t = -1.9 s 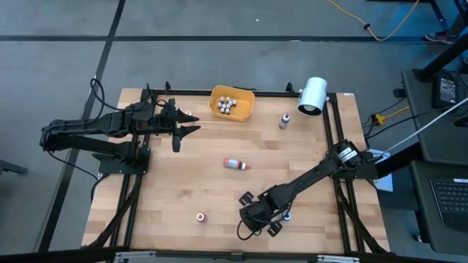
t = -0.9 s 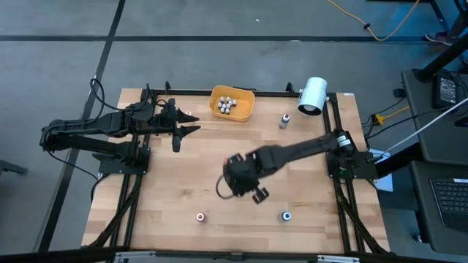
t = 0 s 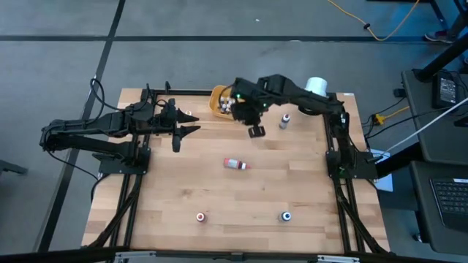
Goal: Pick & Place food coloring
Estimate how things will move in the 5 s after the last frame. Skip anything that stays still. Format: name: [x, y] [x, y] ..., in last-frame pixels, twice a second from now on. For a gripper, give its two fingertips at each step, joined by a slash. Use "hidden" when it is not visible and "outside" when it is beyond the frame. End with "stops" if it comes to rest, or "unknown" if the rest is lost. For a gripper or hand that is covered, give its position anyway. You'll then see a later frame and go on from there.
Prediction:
robot's right gripper: [243, 124]/[243, 121] [238, 98]/[237, 95] [235, 97]/[235, 94] [232, 109]/[231, 106] [230, 110]/[229, 107] [232, 111]/[232, 108] [231, 110]/[231, 108] [231, 111]/[231, 107] [231, 106]/[231, 102] [241, 111]/[241, 108] [256, 98]/[256, 96]

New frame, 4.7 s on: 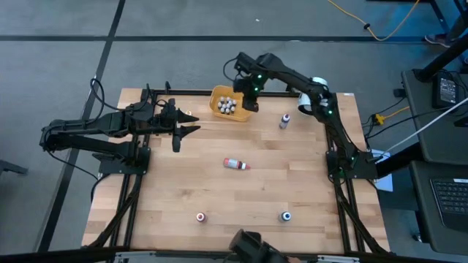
robot's right gripper: [243, 107]/[243, 106] [267, 98]/[267, 96] [290, 95]/[290, 93] [290, 95]/[291, 91] [285, 105]/[287, 94] [283, 123]/[284, 115] [280, 117]/[281, 108] [285, 116]/[288, 105] [283, 122]/[286, 113] [281, 124]/[284, 116] [282, 123]/[283, 118]

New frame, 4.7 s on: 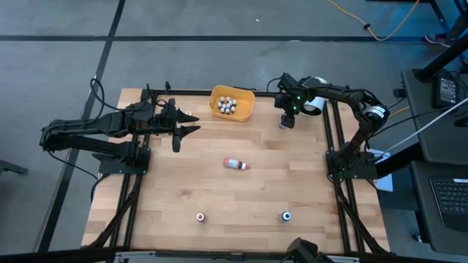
gray food coloring bottle: [284, 121] [285, 121] [287, 97] [279, 88] [261, 86] [248, 90] [245, 98] stops
robot's right gripper: [282, 124]/[284, 117] [282, 123]/[284, 117] [286, 99]/[288, 93] [282, 89]/[284, 83] [253, 86]/[254, 79] [245, 95]/[246, 89] [243, 101]/[244, 96] [242, 101]/[244, 95] [244, 104]/[245, 99] [242, 102]/[244, 95] [248, 100]/[250, 92]

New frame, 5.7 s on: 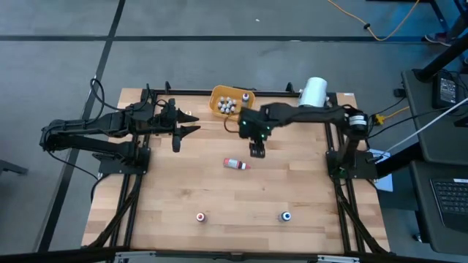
pink food coloring bottle: [235, 164] [235, 164] [235, 164] [235, 164] [235, 164] [235, 164] [237, 157] [239, 151] [245, 123] [247, 101] [246, 92]
robot's left gripper: [200, 120]/[201, 126] [200, 120]/[201, 126] [200, 120]/[201, 126] [200, 120]/[201, 126] [200, 120]/[201, 126] [200, 120]/[201, 126] [200, 120]/[201, 126] [200, 120]/[201, 126] [200, 120]/[201, 126] [200, 112]/[202, 120] [197, 102]/[198, 110]
robot's right gripper: [251, 150]/[251, 141] [247, 170]/[246, 161] [244, 169]/[246, 159] [238, 168]/[240, 156] [232, 164]/[232, 151] [228, 171]/[228, 159] [230, 170]/[230, 161] [231, 159]/[232, 156] [240, 116]/[242, 113] [244, 93]/[244, 94] [247, 82]/[247, 83]

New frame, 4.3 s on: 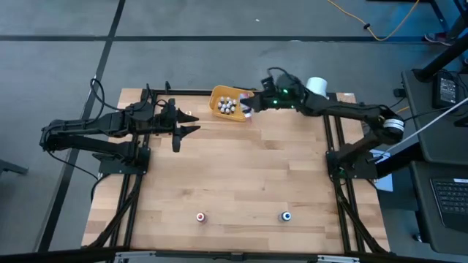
pink food coloring bottle: [246, 106] [248, 94] [243, 90] [238, 87] [237, 86] [235, 86] stops
robot's left gripper: [200, 120]/[201, 126] [197, 102]/[198, 110] [202, 105]/[203, 112] [221, 109]/[224, 115] [222, 105]/[226, 112] [219, 91]/[228, 107] [223, 87]/[236, 104] [223, 81]/[236, 96] [232, 82]/[241, 94] [229, 82]/[237, 92] [228, 82]/[237, 92]
robot's right gripper: [240, 102]/[241, 101] [247, 87]/[246, 88] [248, 81]/[247, 82] [239, 79]/[237, 81] [234, 81]/[232, 83] stops

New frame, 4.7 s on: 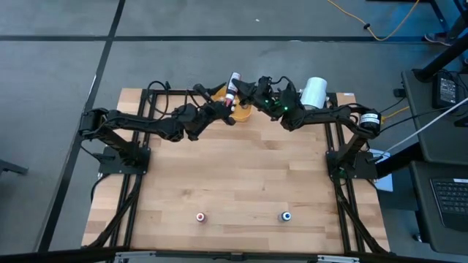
pink food coloring bottle: [233, 87] [233, 86] [233, 85] [233, 84] [232, 81] [230, 79] [228, 77] [231, 85] [236, 95] [238, 101] hidden
robot's left gripper: [227, 82]/[235, 92] [228, 82]/[237, 92] [230, 83]/[237, 91] [231, 84]/[236, 90] [229, 81]/[235, 87] [217, 67]/[224, 73] [223, 73]/[229, 78] [231, 83]/[235, 88] [238, 96]/[242, 100] [240, 102]/[244, 106] [241, 107]/[245, 111]
robot's right gripper: [233, 79]/[231, 81] [232, 79]/[230, 81] [232, 79]/[230, 81] [232, 80]/[230, 82] [233, 82]/[228, 85] [238, 84]/[234, 83] [259, 73]/[259, 68] [267, 75]/[267, 69] [266, 82]/[266, 75] stops

